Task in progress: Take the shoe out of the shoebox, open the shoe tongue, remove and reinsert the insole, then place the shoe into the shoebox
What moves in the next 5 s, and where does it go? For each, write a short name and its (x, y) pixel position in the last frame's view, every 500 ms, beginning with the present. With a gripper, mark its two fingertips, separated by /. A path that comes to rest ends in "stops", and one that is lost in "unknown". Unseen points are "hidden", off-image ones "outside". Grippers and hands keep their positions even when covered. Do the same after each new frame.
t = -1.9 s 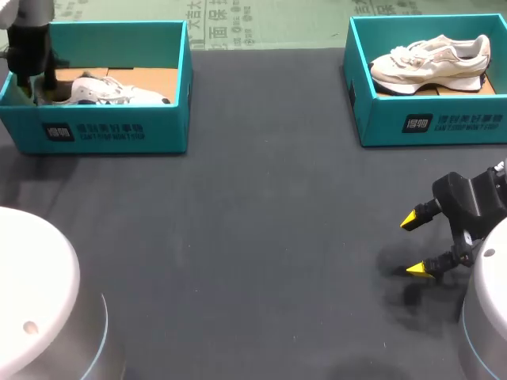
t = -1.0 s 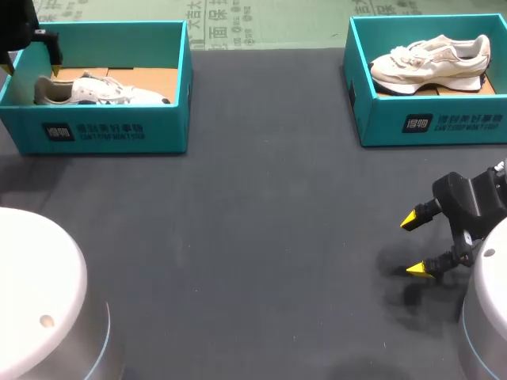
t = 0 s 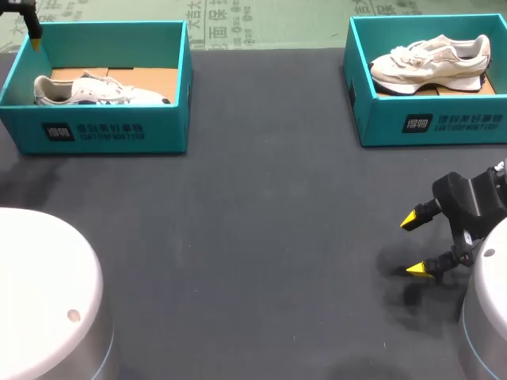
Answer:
robot's right gripper: (411, 271)/(405, 230) (417, 223)/(424, 187) (438, 179)/(449, 148) (443, 145)/(463, 120) (447, 92)/(473, 77) (443, 79)/(471, 66) (464, 38)/(501, 29) (466, 27)/(503, 18) (462, 17)/(499, 6) (471, 19)/outside (470, 30)/outside

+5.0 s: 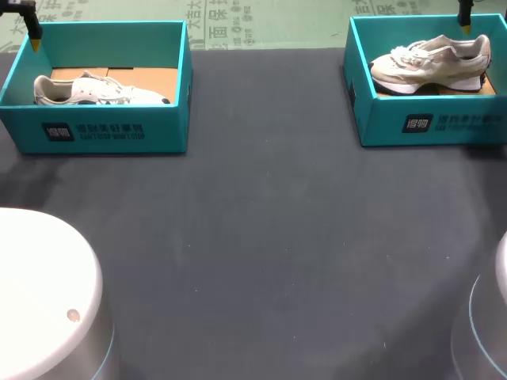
white and beige sneaker: (431, 66) (431, 66) (431, 66) (431, 66) (431, 66) (431, 66) (429, 66) (426, 65) (429, 64) (429, 59) (429, 47)
robot's right gripper: (470, 30)/outside (470, 38)/(503, 31) (472, 46)/(499, 41) (471, 52)/(499, 48) (470, 59)/(496, 55) (470, 65)/(493, 62) (470, 64)/(492, 62) (478, 66)/(487, 65) (484, 64)/(492, 63) (483, 60)/(491, 59) (482, 49)/(490, 48)

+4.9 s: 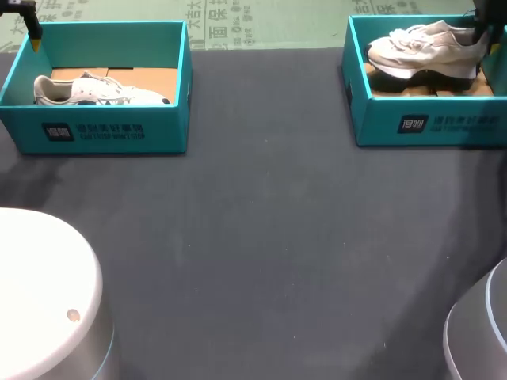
white and beige sneaker: (429, 51) (431, 34) (438, 10) (425, 3) (393, 17) (360, 49) (346, 66) (315, 105) (289, 142) (274, 168) (253, 196)
robot's right gripper: (482, 51)/(490, 50) (487, 33)/(496, 32) (503, 6)/outside outside (467, 12)/(478, 11) (432, 53)/(443, 52) (423, 70)/(434, 69) (400, 99)/(412, 97) (367, 129)/(378, 128) (356, 150)/(367, 148) (328, 185)/(338, 184)

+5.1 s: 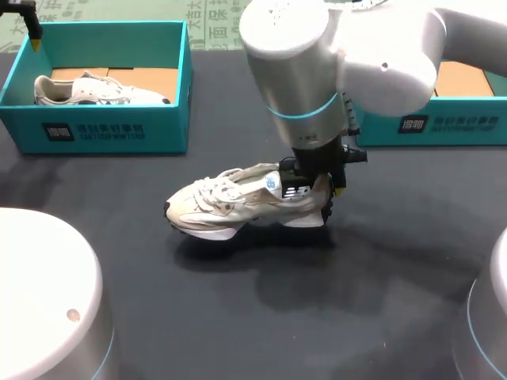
white and beige sneaker: (249, 202) (246, 222) (248, 234) stops
robot's right gripper: (326, 191)/(336, 190) (319, 213)/(329, 212) (321, 227)/(331, 227) (323, 232)/(332, 231) (314, 230)/(340, 228) (302, 202)/(346, 195) (322, 192)/(360, 176) (332, 187)/(366, 174) (354, 185)/(374, 169) (360, 195)/(380, 176) (366, 203)/(379, 180)

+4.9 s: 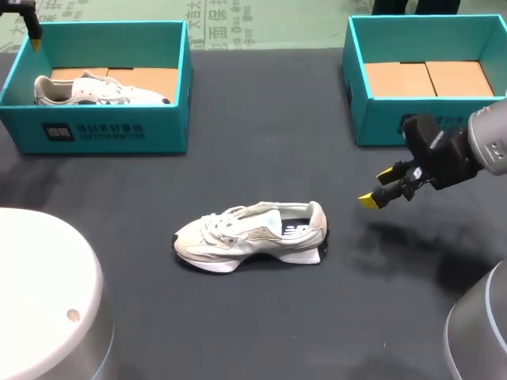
robot's right gripper: (363, 202)/(379, 181) (377, 218)/(385, 189) (382, 228)/(390, 198) (388, 244)/(389, 210) (373, 247)/(375, 212) (368, 247)/(370, 213) (353, 249)/(356, 215) (336, 246)/(339, 213) (327, 247)/(328, 213) (322, 246)/(322, 214) (320, 249)/(319, 216)

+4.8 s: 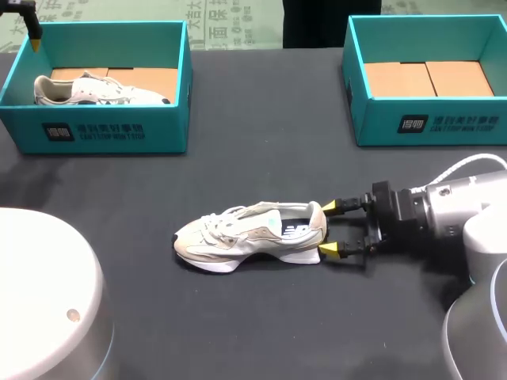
robot's left gripper: (33, 46)/outside (33, 46)/outside (33, 46)/outside (33, 46)/outside (33, 46)/outside (33, 46)/outside (33, 46)/outside (33, 46)/outside (55, 57)/(9, 66) (59, 58)/(20, 74) (70, 68)/(47, 89)
robot's right gripper: (321, 248)/(320, 215) (315, 251)/(314, 217) (309, 250)/(307, 216) (303, 251)/(300, 217) (297, 253)/(294, 218) (295, 255)/(292, 220) stops

